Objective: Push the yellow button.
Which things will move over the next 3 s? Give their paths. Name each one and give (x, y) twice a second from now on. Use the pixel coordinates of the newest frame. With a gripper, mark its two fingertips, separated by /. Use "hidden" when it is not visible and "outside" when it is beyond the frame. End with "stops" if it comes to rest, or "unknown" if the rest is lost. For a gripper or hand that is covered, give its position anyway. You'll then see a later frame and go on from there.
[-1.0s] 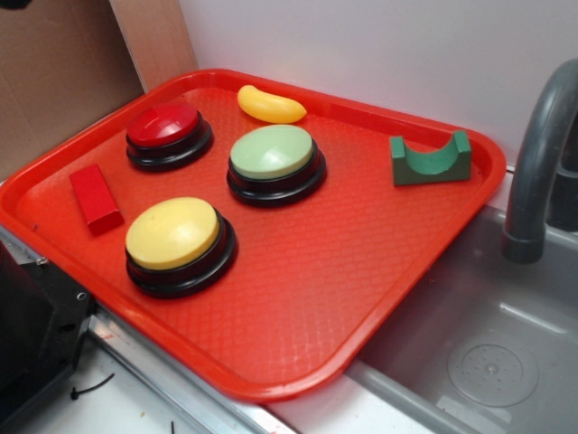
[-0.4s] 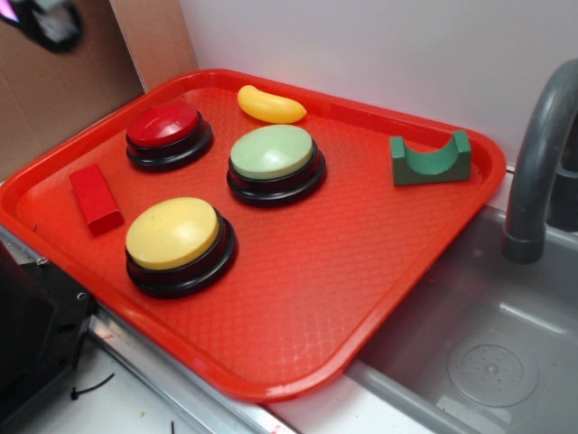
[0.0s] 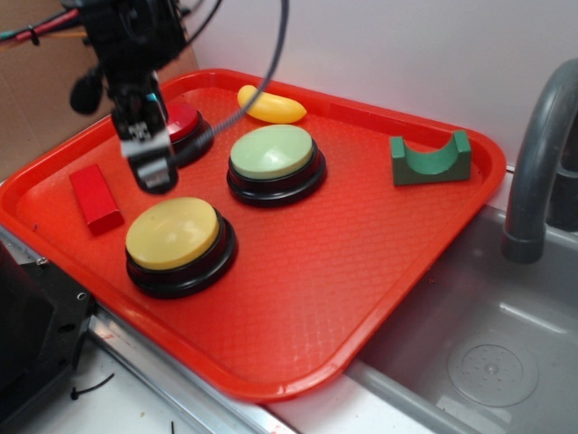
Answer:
robot's right gripper: (167, 132)/(175, 176) (192, 200)/(192, 249) (202, 207)/(200, 257) (171, 168)/(169, 216) (159, 164)/(157, 213) (154, 146)/(152, 195) (164, 134)/(162, 183)

